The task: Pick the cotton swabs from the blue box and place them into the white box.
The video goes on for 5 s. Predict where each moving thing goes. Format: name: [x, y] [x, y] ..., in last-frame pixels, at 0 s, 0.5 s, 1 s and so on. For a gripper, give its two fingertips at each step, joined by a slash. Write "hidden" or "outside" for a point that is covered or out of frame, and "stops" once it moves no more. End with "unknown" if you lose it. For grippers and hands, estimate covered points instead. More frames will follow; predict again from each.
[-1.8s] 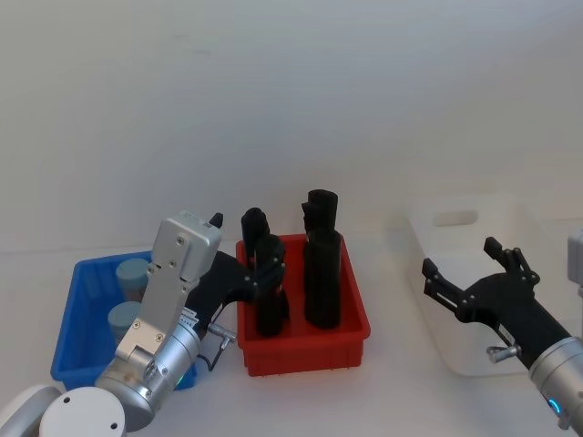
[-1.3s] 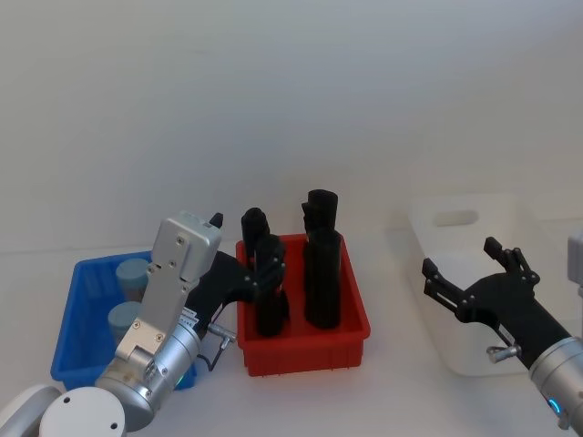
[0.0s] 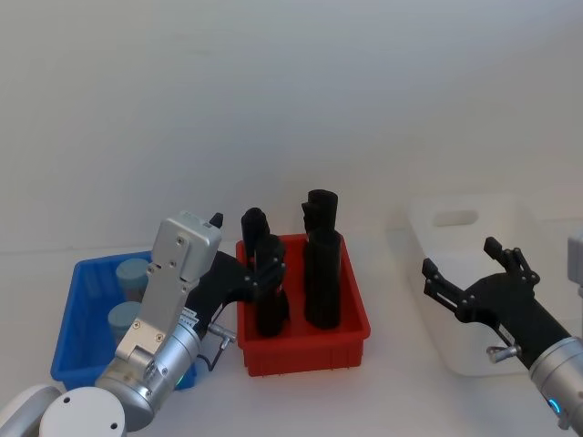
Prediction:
cotton swab jar with blue lid: [130, 330] [130, 330] hidden hidden [130, 330] [130, 330] [131, 330] [133, 330] [135, 330] [139, 313] [152, 281]
robot's left gripper: [218, 221]/[277, 249] [219, 222]/[278, 250] [206, 233]/[262, 255] [174, 249]/[230, 263] [144, 266]/[198, 274] [121, 282]/[175, 287] [108, 298]/[162, 302] [103, 308]/[156, 311] [114, 311]/[149, 312] [115, 300]/[150, 301] [131, 256]/[167, 263]

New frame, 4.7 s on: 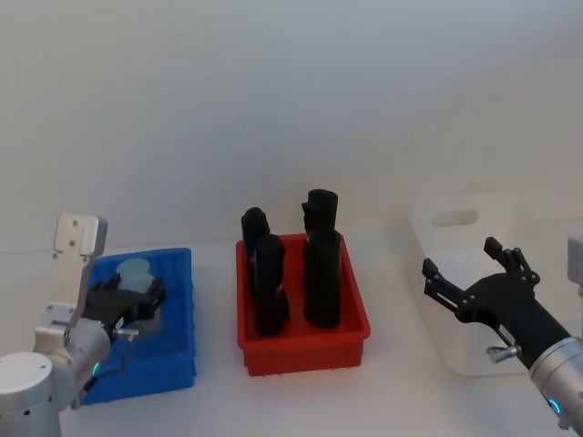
cotton swab jar with blue lid: [140, 305] [169, 269] [214, 248] [264, 242] [294, 239] [301, 239] [304, 239] [304, 240] [300, 242] [299, 242] [303, 238]
robot's left gripper: [119, 280]/[154, 284] [147, 238]/[183, 248] [197, 212]/[231, 228] [254, 204]/[286, 223] [281, 202]/[311, 222] [289, 201]/[318, 221] stops
robot's right gripper: [427, 264]/[486, 243] [427, 264]/[486, 243] [427, 264]/[486, 243] [427, 264]/[486, 243] [426, 264]/[486, 243] [403, 271]/[460, 243] [356, 287]/[405, 249] [296, 299]/[338, 253] [276, 291]/[316, 245] [276, 284]/[317, 239] [288, 273]/[325, 238]

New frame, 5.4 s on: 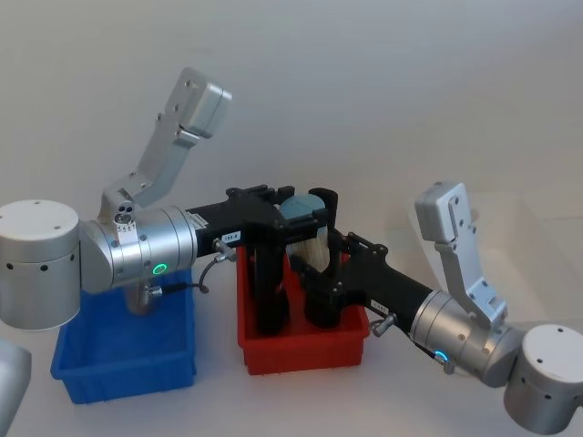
cotton swab jar with blue lid: [306, 234] [304, 229] [311, 219] [336, 219] [361, 219] [433, 220] [501, 243] [520, 287] [505, 314] [501, 320] [500, 320]
robot's left gripper: [291, 200]/[321, 220] [290, 198]/[320, 218] [285, 199]/[329, 230] [284, 197]/[329, 228] [284, 196]/[328, 227] [284, 196]/[328, 227] [284, 196]/[328, 227] [284, 196]/[328, 227] [284, 196]/[328, 227] [284, 196]/[328, 227] [270, 202]/[317, 233]
robot's right gripper: [295, 259]/[322, 236] [291, 247]/[319, 226] [291, 239]/[319, 218] [295, 240]/[324, 220] [337, 239]/[367, 222] [414, 236]/[447, 224] [496, 243]/[532, 236] [506, 253]/[558, 246] [501, 248]/[556, 240] [499, 245]/[554, 236] [470, 252]/[526, 239]

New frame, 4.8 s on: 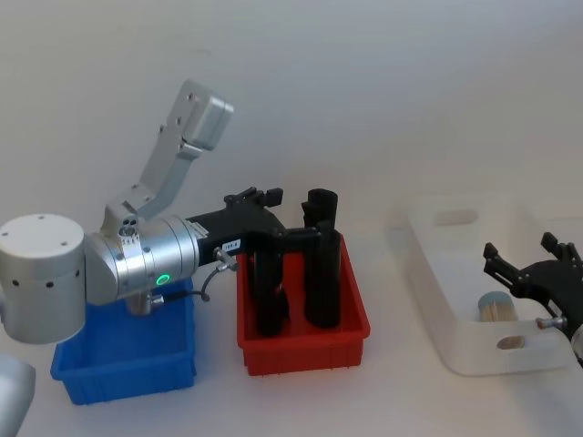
robot's left gripper: [277, 199]/[323, 230] [258, 206]/[308, 238] [239, 212]/[293, 243] [221, 220]/[279, 248] stops
robot's right gripper: [484, 248]/[540, 237] [445, 259]/[503, 241] [426, 264]/[486, 243] [427, 264]/[486, 243] [427, 264]/[486, 243] [425, 264]/[484, 243] [403, 266]/[457, 241] [378, 263]/[426, 236] [352, 266]/[394, 237] [335, 272]/[373, 244] [324, 271]/[359, 244]

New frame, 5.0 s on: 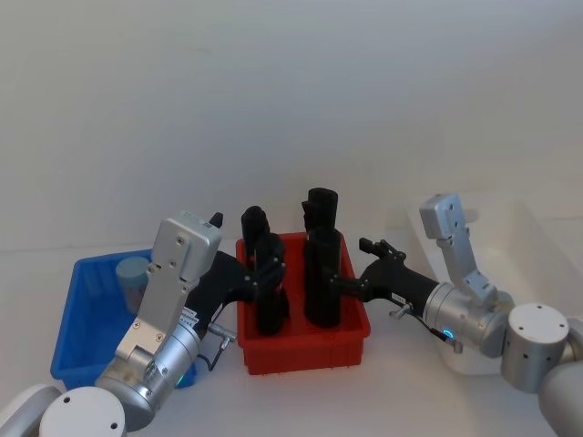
black roll of bags: [322, 278] [322, 278] [324, 275] [326, 265] [332, 233] [348, 204] [391, 198] [435, 191] [461, 237] [488, 283] [509, 320]
robot's right gripper: [324, 271]/[359, 244] [313, 264]/[346, 237] [316, 255]/[336, 239] [322, 243]/[335, 232] [330, 205]/[343, 196] [342, 178]/[356, 169] [382, 160]/[398, 152] [438, 165]/[456, 160] [464, 185]/[482, 180] [468, 200]/[503, 191] [464, 205]/[519, 192]

